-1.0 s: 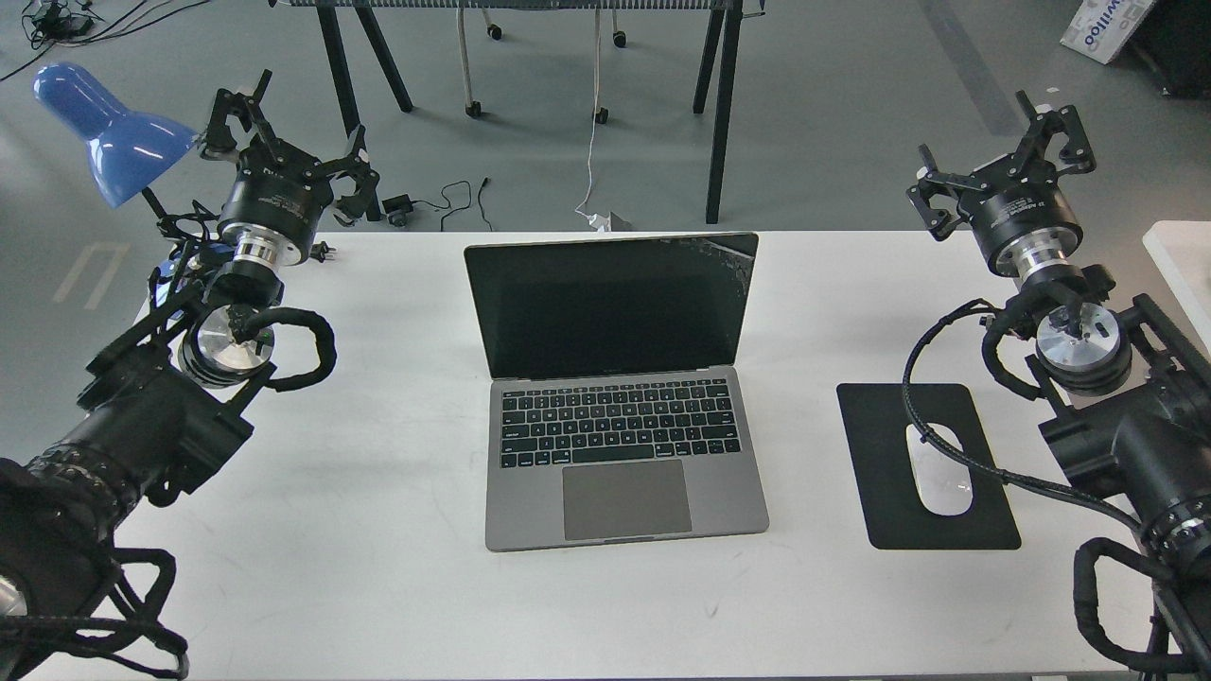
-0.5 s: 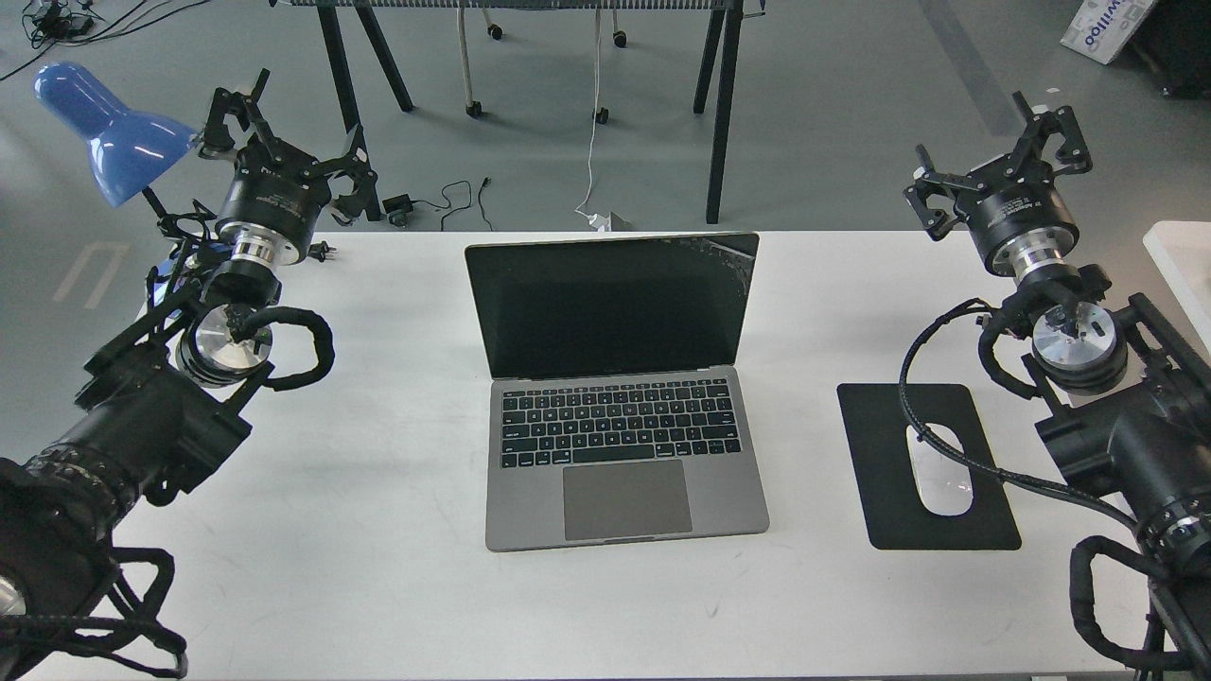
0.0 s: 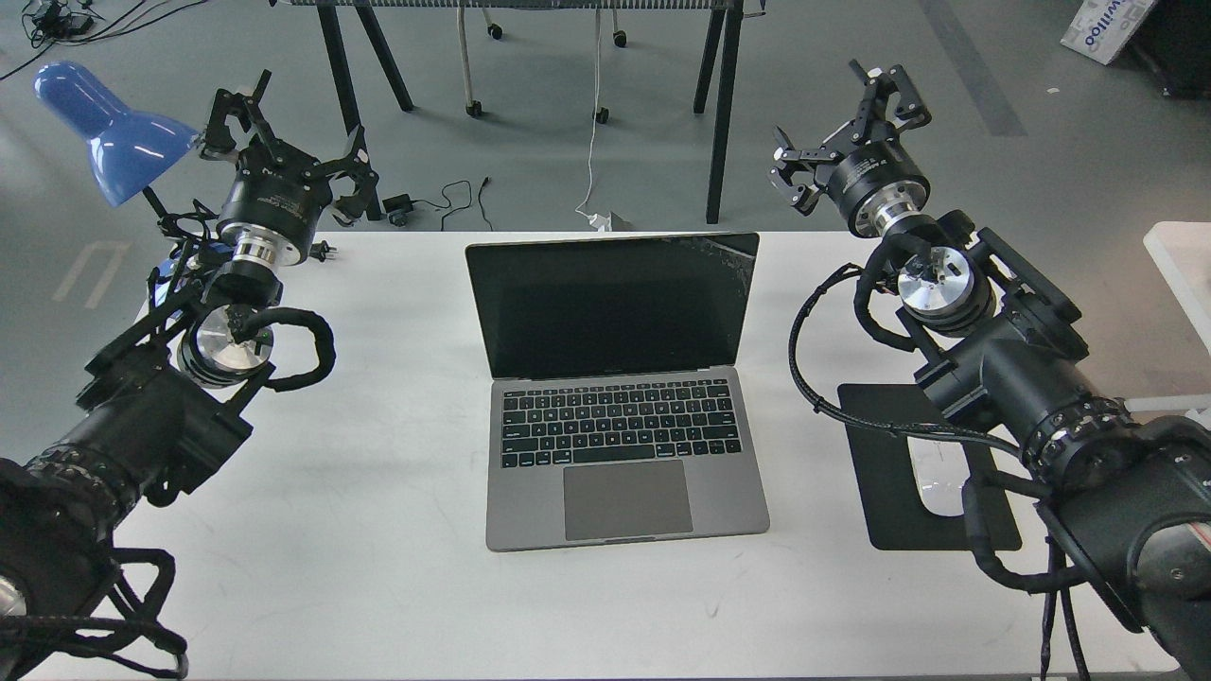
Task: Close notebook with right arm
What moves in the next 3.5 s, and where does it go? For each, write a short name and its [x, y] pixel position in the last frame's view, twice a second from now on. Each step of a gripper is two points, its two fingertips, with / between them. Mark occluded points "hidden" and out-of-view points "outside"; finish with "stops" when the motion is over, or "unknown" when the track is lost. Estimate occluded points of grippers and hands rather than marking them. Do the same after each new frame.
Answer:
grey laptop: [617, 392] [617, 395] [619, 424] [623, 452] stops
robot's right gripper: [850, 64]/[779, 125] [795, 99]/[735, 165] [725, 143]/[670, 214] [718, 232]/[677, 308] [692, 349]/[667, 427] [705, 411]/[691, 485] [721, 300]/[687, 376] [964, 104]/[882, 169]

